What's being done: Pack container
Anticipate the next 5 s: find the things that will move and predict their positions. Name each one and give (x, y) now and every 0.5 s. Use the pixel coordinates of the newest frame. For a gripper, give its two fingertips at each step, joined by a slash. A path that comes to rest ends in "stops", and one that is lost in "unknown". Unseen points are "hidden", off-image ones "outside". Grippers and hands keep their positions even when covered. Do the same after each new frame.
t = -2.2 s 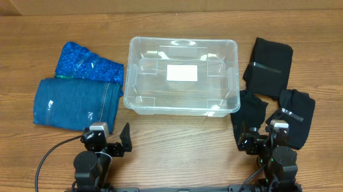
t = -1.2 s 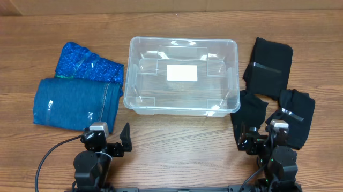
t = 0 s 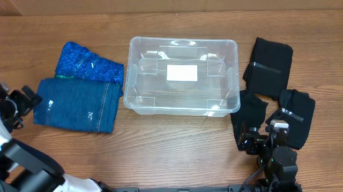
folded blue jeans: (77, 105) (82, 105) (107, 81) (144, 53) (170, 71) (185, 82) (185, 82) (185, 82) (185, 82) (185, 82) (189, 83)
blue sequined garment: (88, 69) (92, 70) (98, 71) (97, 72) (97, 72) (98, 71) (88, 64) (111, 59) (170, 70) (164, 76) (166, 78)
left gripper: (41, 99)/(25, 87) (52, 99)/(44, 92) (77, 69)/(77, 65) (94, 32)/(92, 25) (73, 46)/(65, 33) (72, 56)/(63, 43) (79, 52)/(76, 46) (108, 46)/(106, 42) (167, 57)/(167, 50) (123, 58)/(122, 40) (98, 70)/(95, 45)
right gripper: (243, 123)/(283, 125) (243, 123)/(283, 125) (243, 123)/(283, 125) (243, 123)/(283, 125) (243, 123)/(283, 125) (243, 123)/(283, 125) (243, 123)/(283, 125) (243, 123)/(283, 125) (243, 123)/(283, 125) (240, 125)/(281, 124) (243, 125)/(268, 117)

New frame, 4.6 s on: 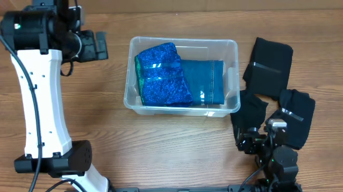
clear plastic bin: (182, 76) (188, 77) (194, 79) (186, 81) (172, 84) (164, 85) stops
folded blue jeans: (185, 82) (191, 83) (196, 84) (190, 86) (177, 89) (170, 90) stops
blue sequined garment: (162, 76) (168, 78) (173, 81) (166, 83) (152, 85) (145, 85) stops
narrow black garment: (249, 118) (251, 120) (253, 123) (254, 123) (254, 123) (253, 125) (232, 103) (202, 77) (188, 84) (178, 88) (178, 88)
small folded black garment: (292, 118) (292, 118) (292, 118) (292, 118) (292, 118) (292, 118) (292, 118) (292, 118) (292, 118) (290, 116) (254, 86)
left gripper: (106, 56)/(104, 34) (95, 75)/(91, 48) (84, 94)/(78, 62) (80, 100)/(74, 67) stops
right gripper: (238, 126)/(280, 124) (245, 125)/(264, 114) (252, 124)/(248, 105) (260, 123)/(250, 101) (269, 122)/(262, 101) (267, 123)/(264, 108) (239, 104)/(240, 98) (237, 93)/(237, 82) (283, 116)/(278, 94) (306, 120)/(303, 105) (263, 91)/(264, 86)

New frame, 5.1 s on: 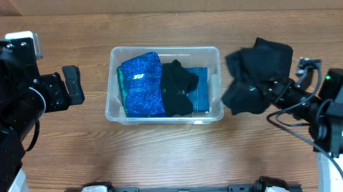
small folded black garment: (249, 81) (199, 90) stops
large folded black garment: (269, 68) (269, 68) (269, 68) (256, 67) (210, 69) (176, 86) stops
left gripper: (80, 100)/(74, 67) (80, 100)/(74, 67) (80, 100)/(74, 67) (80, 100)/(74, 67) (80, 100)/(74, 67) (80, 100)/(74, 67) (80, 100)/(74, 67) (80, 100)/(74, 67) (81, 100)/(74, 67) (84, 98)/(71, 69) (96, 86)/(53, 81)
right gripper: (257, 88)/(258, 83) (202, 88)/(204, 79) (301, 72)/(294, 54) (270, 77)/(270, 70) (224, 80)/(225, 75) (193, 93)/(199, 85) (236, 102)/(264, 95) (254, 116)/(294, 111) (241, 130)/(279, 128) (240, 132)/(278, 130) (240, 132)/(278, 130)

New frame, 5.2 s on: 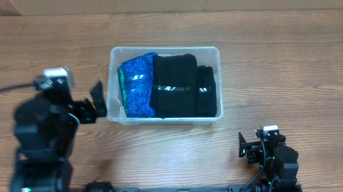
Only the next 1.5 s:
left gripper: (100, 82)/(47, 85) (125, 117)/(82, 119) (132, 126)/(91, 128) (132, 126)/(91, 128)

